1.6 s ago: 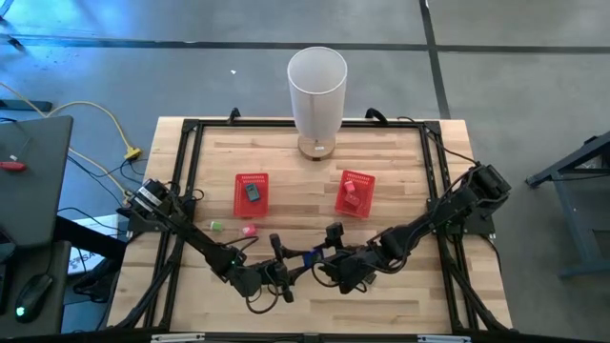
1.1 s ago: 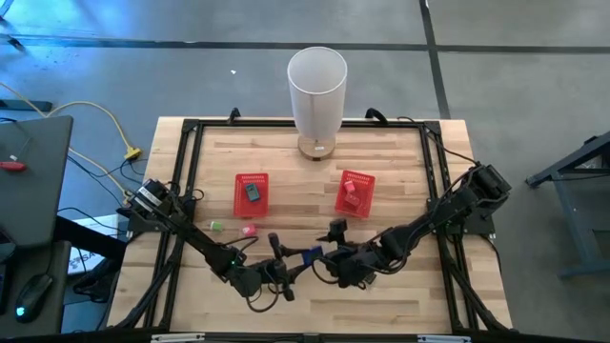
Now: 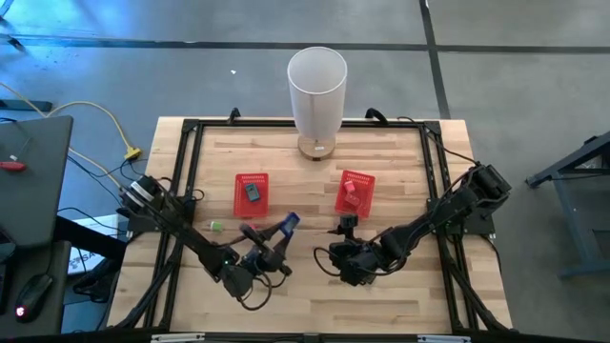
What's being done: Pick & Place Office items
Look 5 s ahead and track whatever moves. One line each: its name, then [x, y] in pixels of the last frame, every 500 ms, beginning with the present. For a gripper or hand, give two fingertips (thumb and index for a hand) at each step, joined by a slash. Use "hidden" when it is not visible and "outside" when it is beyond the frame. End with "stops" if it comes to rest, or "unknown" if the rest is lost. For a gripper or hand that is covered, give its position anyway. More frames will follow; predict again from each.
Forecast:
blue rectangular stationery item: [290, 224] [278, 207] [267, 190] [256, 176] [250, 176] [248, 179] [246, 181] [245, 184] [247, 186] [250, 187] [251, 189]
robot's left gripper: [286, 222]/[293, 230] [286, 204]/[293, 211] [276, 187]/[282, 193] [249, 174]/[258, 180] [245, 174]/[253, 180] [244, 179]/[252, 185] [241, 179]/[249, 185] [240, 183]/[248, 190] [244, 187]/[251, 194] stops

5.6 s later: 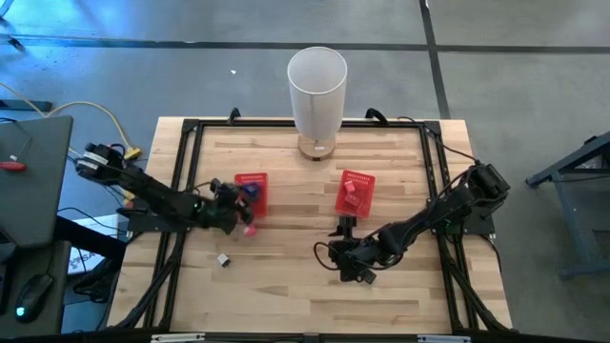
robot's left gripper: [248, 186]/[254, 192] [248, 186]/[255, 191] [254, 185]/[261, 193] [263, 182]/[270, 191] [256, 214]/[258, 226] [238, 225]/[239, 237] [231, 228]/[233, 239] [228, 223]/[232, 243] [227, 222]/[231, 243] [221, 219]/[223, 240] [217, 215]/[219, 235]

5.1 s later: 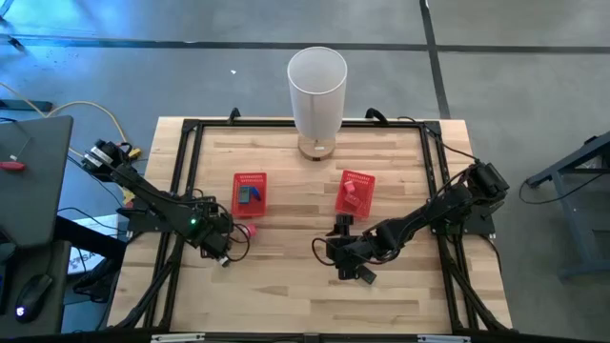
small green eraser: hidden hidden hidden hidden hidden hidden hidden [303, 278] [306, 269] [309, 263] [311, 258]
robot's left gripper: [217, 215]/[218, 235] [214, 216]/[216, 236] [215, 220]/[216, 239] [216, 226]/[217, 237] [218, 230]/[219, 237] [235, 234]/[237, 242] [275, 245]/[275, 253] [307, 281]/[306, 287] [307, 271]/[306, 278] [309, 265]/[309, 272] [311, 262]/[311, 269]
robot's right gripper: [327, 254]/[327, 236] [326, 254]/[326, 237] [325, 254]/[325, 237] [325, 254]/[325, 237] [325, 255]/[325, 237] [322, 261]/[322, 243] [320, 269]/[319, 252] [318, 273]/[313, 255] [320, 266]/[317, 250] [316, 271]/[310, 256] [313, 268]/[306, 253]

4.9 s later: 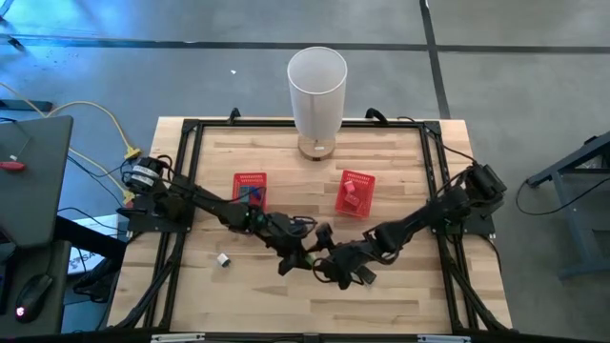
small green eraser: [312, 258] [311, 259] [310, 260] [310, 260] [311, 260] [317, 257] hidden hidden hidden [387, 195] [390, 177]
robot's left gripper: [311, 262]/[311, 268] [311, 262]/[311, 268] [311, 262]/[311, 269] [311, 261]/[311, 268] [313, 257]/[312, 268] [315, 247]/[316, 258] [314, 248]/[314, 260] [314, 249]/[314, 260] [313, 249]/[314, 261] [311, 253]/[311, 265] [310, 255]/[309, 267]
robot's right gripper: [313, 268]/[307, 253] [312, 268]/[305, 255] [310, 265]/[307, 258] [311, 265]/[307, 258] [313, 265]/[310, 258] [326, 262]/[324, 254] [346, 249]/[347, 242] [369, 244]/[371, 237] [397, 219]/[401, 212] [387, 195]/[391, 190] [391, 180]/[394, 174]

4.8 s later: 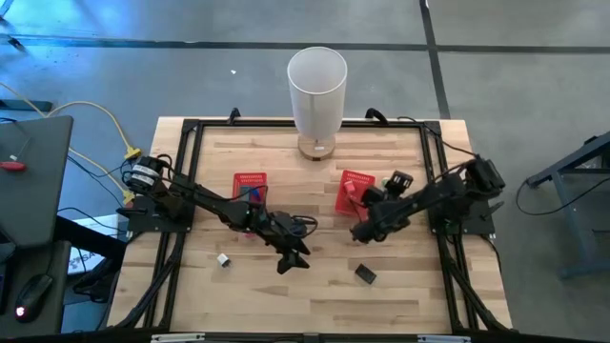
small green eraser: [386, 183] [396, 169] hidden hidden hidden hidden hidden hidden hidden hidden hidden
robot's right gripper: [389, 185]/[392, 179] [397, 170]/[401, 164] [388, 183]/[393, 177] [374, 185]/[378, 179] [369, 185]/[373, 179] [365, 187]/[369, 180] [365, 187]/[368, 181] [362, 189]/[365, 183] [360, 193]/[363, 187] [355, 200]/[359, 189] [353, 197]/[358, 186]

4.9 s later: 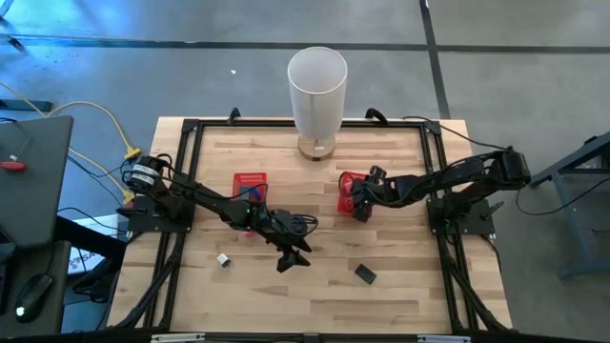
hand on the right: outside outside outside outside outside [593, 321]/[588, 331] [571, 261]/[567, 274] [563, 176]/[559, 186] [577, 161]/[573, 171] [591, 145]/[587, 156] [590, 133]/[586, 141]
robot's right gripper: [353, 198]/[358, 186] [351, 193]/[356, 181] [357, 197]/[361, 186] [359, 219]/[361, 210] [362, 243]/[361, 234] [363, 252]/[362, 244] [365, 271]/[363, 263] [371, 287]/[368, 275] [384, 298]/[381, 283] [387, 282]/[389, 267] [387, 272]/[390, 256]

